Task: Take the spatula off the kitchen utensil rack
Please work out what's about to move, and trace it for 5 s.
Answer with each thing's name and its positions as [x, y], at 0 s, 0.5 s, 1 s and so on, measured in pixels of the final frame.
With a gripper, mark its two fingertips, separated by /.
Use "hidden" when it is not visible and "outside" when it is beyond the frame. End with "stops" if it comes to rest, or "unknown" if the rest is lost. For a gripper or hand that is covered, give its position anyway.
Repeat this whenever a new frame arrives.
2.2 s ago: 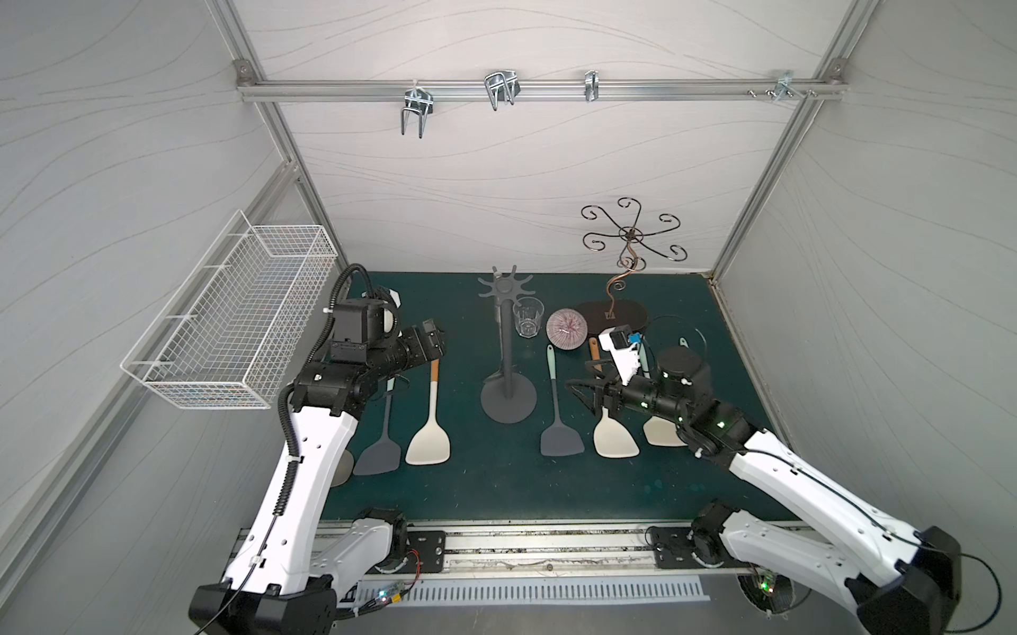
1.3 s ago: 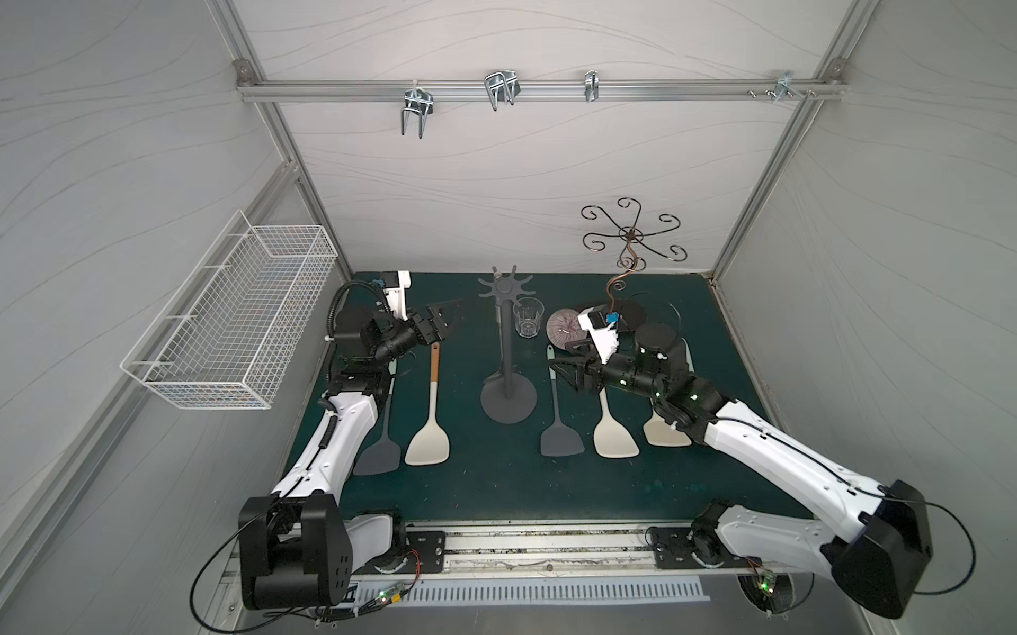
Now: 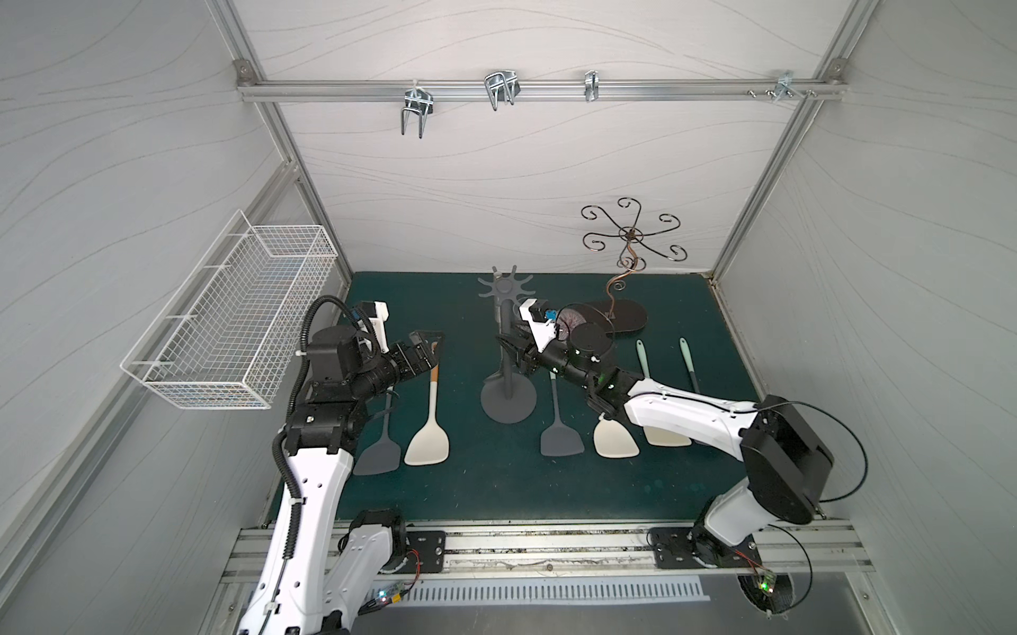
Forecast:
grey utensil rack: [507, 349] [505, 349] [507, 342] [509, 334] [514, 331] stops
left gripper: [445, 349]/[440, 333] [446, 350]/[441, 336] [447, 352]/[443, 338] [450, 351]/[446, 337] [453, 347]/[450, 334] [457, 344]/[454, 331] [464, 338]/[462, 323] [474, 322]/[470, 307] [485, 305]/[478, 289] [505, 302]/[502, 280] [514, 301]/[509, 279]
right gripper: [499, 341]/[513, 330] [497, 341]/[510, 330] [500, 332]/[510, 324] [504, 324]/[513, 316] [510, 322]/[518, 314] [518, 322]/[525, 314] [545, 335]/[557, 317] [571, 348]/[588, 330] [596, 360]/[618, 345] [594, 367]/[618, 352] [581, 371]/[605, 354]

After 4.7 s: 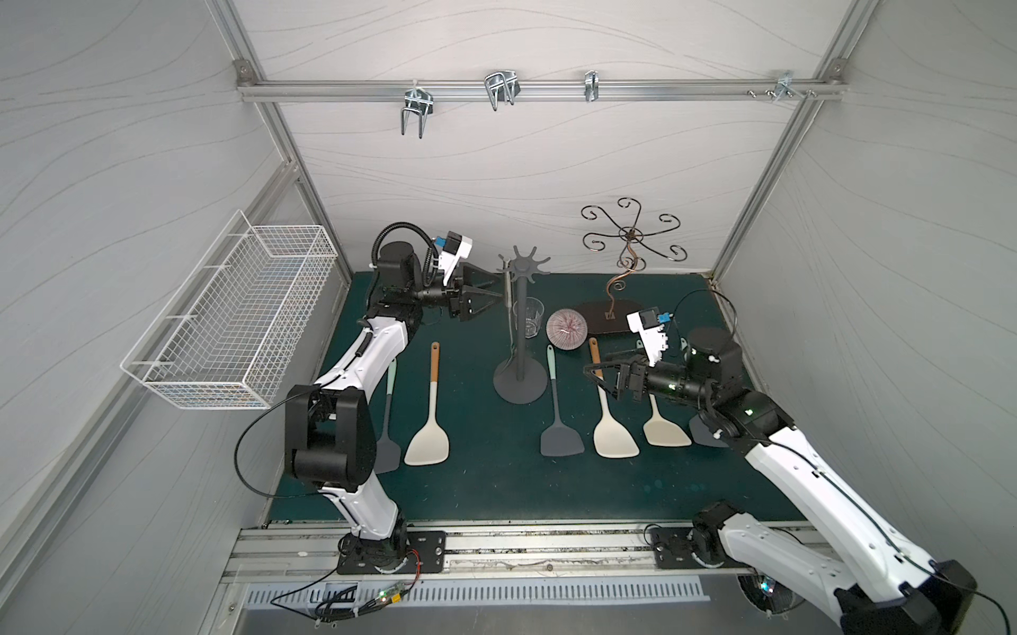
steel spatula: [508, 324] [508, 324] [508, 324] [508, 324] [507, 330] [502, 330] [494, 332] [478, 339] [462, 346] [451, 390] [459, 400]
left gripper: [507, 300]/[504, 278] [518, 302]/[513, 279] [516, 302]/[513, 283] [516, 298]/[513, 291] [515, 302]/[512, 294] [510, 299]/[506, 292] [501, 298]/[498, 291] [478, 301]/[474, 294] [454, 305]/[451, 297] [442, 339]/[438, 332] [453, 349]/[447, 348]
right gripper: [583, 371]/[607, 354] [580, 370]/[604, 354] [572, 371]/[596, 356] [564, 373]/[588, 357] [559, 376]/[583, 359] [559, 376]/[583, 359] [557, 378]/[581, 361] [547, 387]/[570, 369] [537, 395]/[559, 378] [556, 384]/[575, 375] [566, 384]/[583, 376]

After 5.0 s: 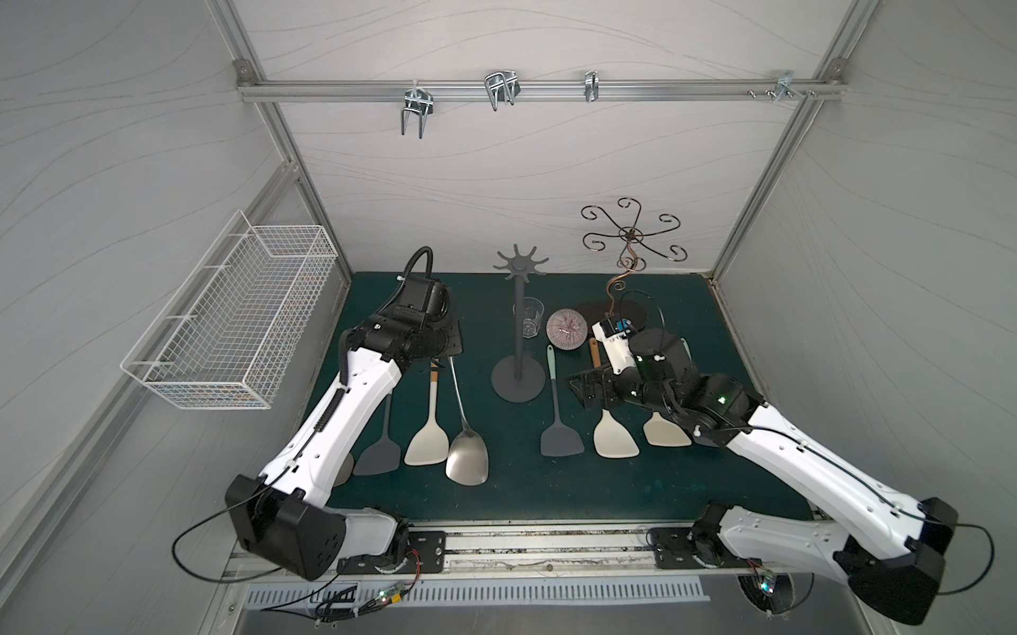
steel spatula: [459, 400] [466, 396] [474, 392] [465, 395] [465, 396] [468, 394] [471, 395] [474, 396] [474, 397] [479, 401] [483, 399]
left gripper: [453, 349]/[447, 348] [462, 341]/[455, 340] [472, 332]/[464, 332] [458, 340]/[450, 340] [450, 337]/[442, 340] [451, 329]/[443, 331] [459, 331]/[451, 333] [467, 335]/[459, 337] [471, 338]/[463, 339] [479, 344]/[471, 344] [483, 346]/[475, 346]

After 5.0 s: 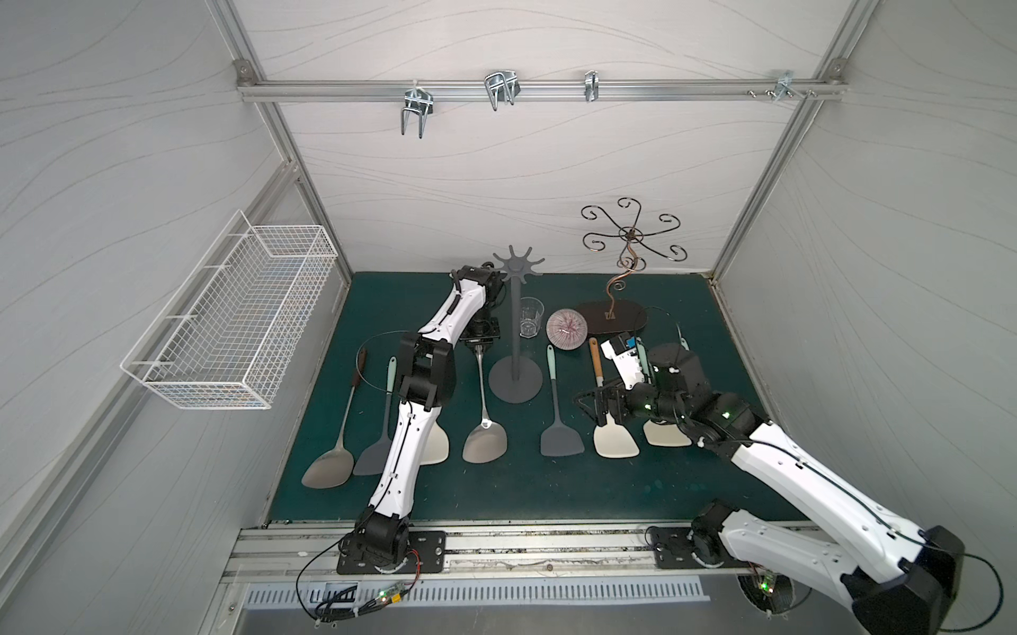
left gripper: [483, 346]/[475, 346] [486, 348]/[477, 348] [499, 346]/[470, 348] [475, 350]/[450, 352] [457, 356]/[436, 357] [454, 372]/[440, 360] [451, 386]/[443, 364] [445, 386]/[439, 367] [440, 387]/[435, 370] stops
right gripper: [575, 398]/[594, 386] [577, 398]/[596, 386] [580, 400]/[599, 387] [592, 397]/[614, 384] [605, 394]/[628, 382] [620, 387]/[641, 384] [634, 381]/[653, 386] [637, 381]/[654, 382] [640, 381]/[654, 378] [641, 376]/[654, 372] [639, 366]/[652, 363]

